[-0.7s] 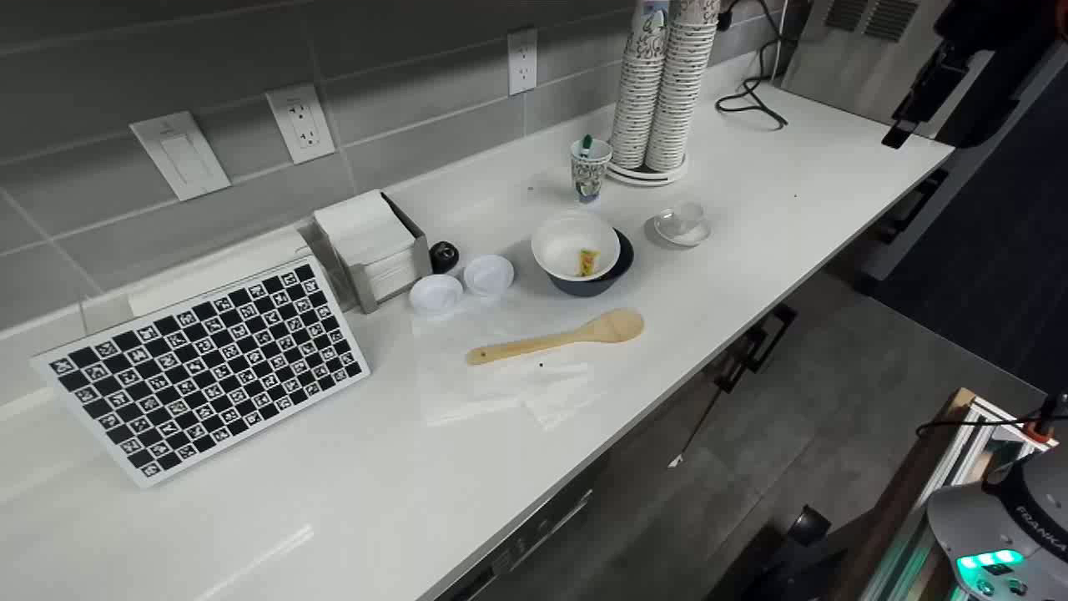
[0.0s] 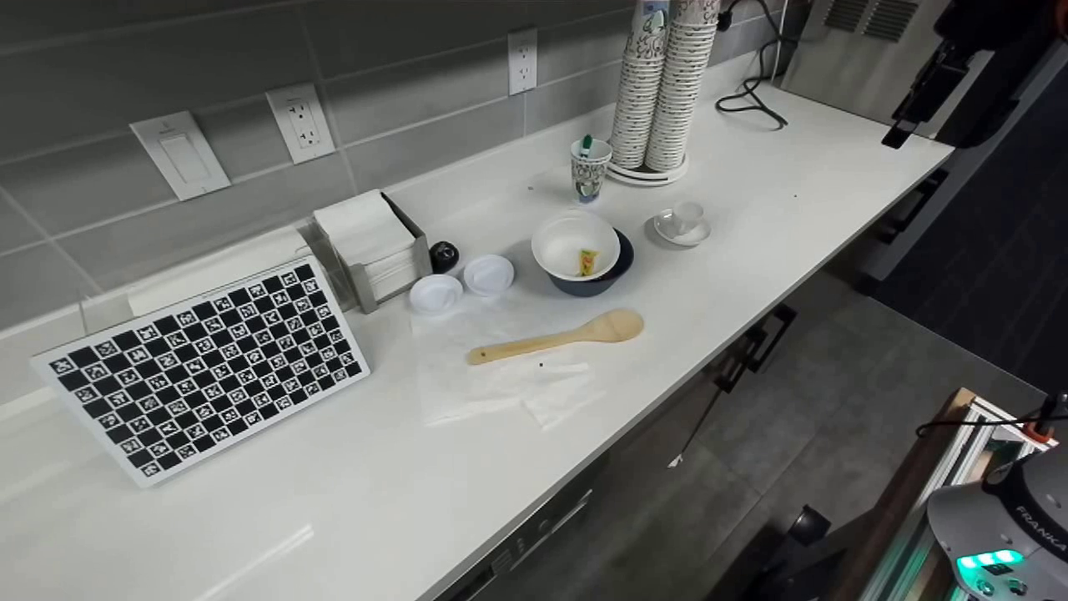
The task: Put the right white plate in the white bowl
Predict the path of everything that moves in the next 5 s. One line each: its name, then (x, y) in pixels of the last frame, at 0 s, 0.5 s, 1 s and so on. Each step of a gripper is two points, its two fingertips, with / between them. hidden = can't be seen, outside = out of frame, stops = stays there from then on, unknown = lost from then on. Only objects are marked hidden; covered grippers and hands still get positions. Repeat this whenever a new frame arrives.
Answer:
gripper: (900, 120)/(890, 144) (900, 120)/(890, 144) (825, 110)/(807, 137) (719, 163)/(704, 192) (662, 195)/(649, 221) (643, 190)/(627, 216) (567, 218)/(553, 252) (537, 224)/(527, 262) (505, 227)/(494, 267) (482, 267)/(475, 300) (475, 272)/(471, 295)

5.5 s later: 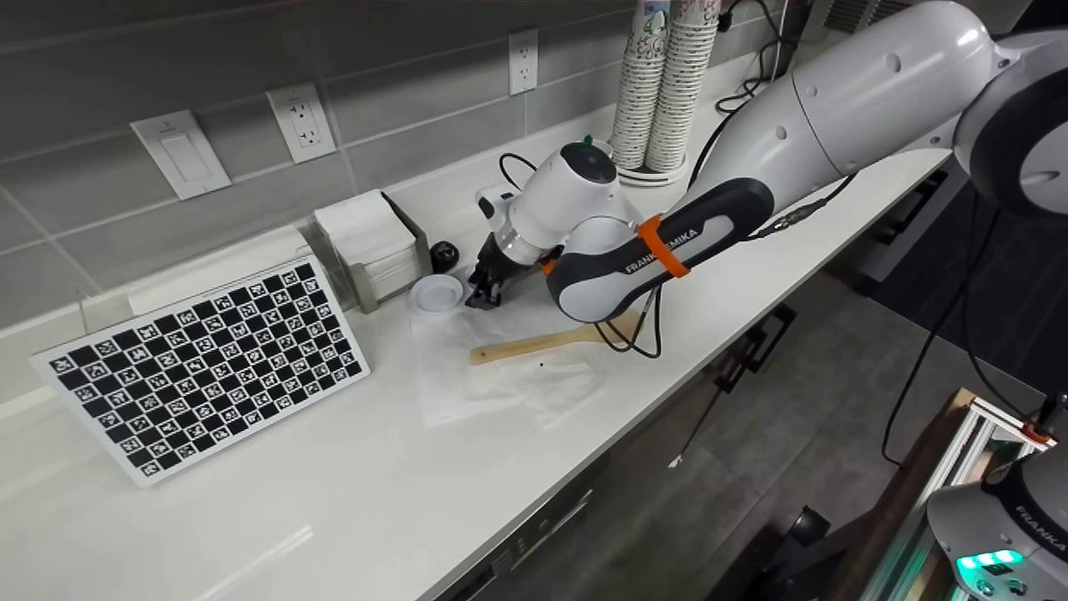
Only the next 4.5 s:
small white plate: (489, 274) (489, 273) (488, 269) (478, 241) (496, 209) (567, 211) (569, 227) (570, 242) (572, 253) (572, 257)
gripper: (473, 283)/(470, 304) (471, 270)/(468, 294) (483, 277)/(481, 284) (464, 263)/(464, 265) (468, 212)/(467, 215) (561, 217)/(561, 218) (594, 220)/(593, 222) (571, 247)/(570, 248) (558, 265)/(545, 283) (646, 255)/(618, 285)

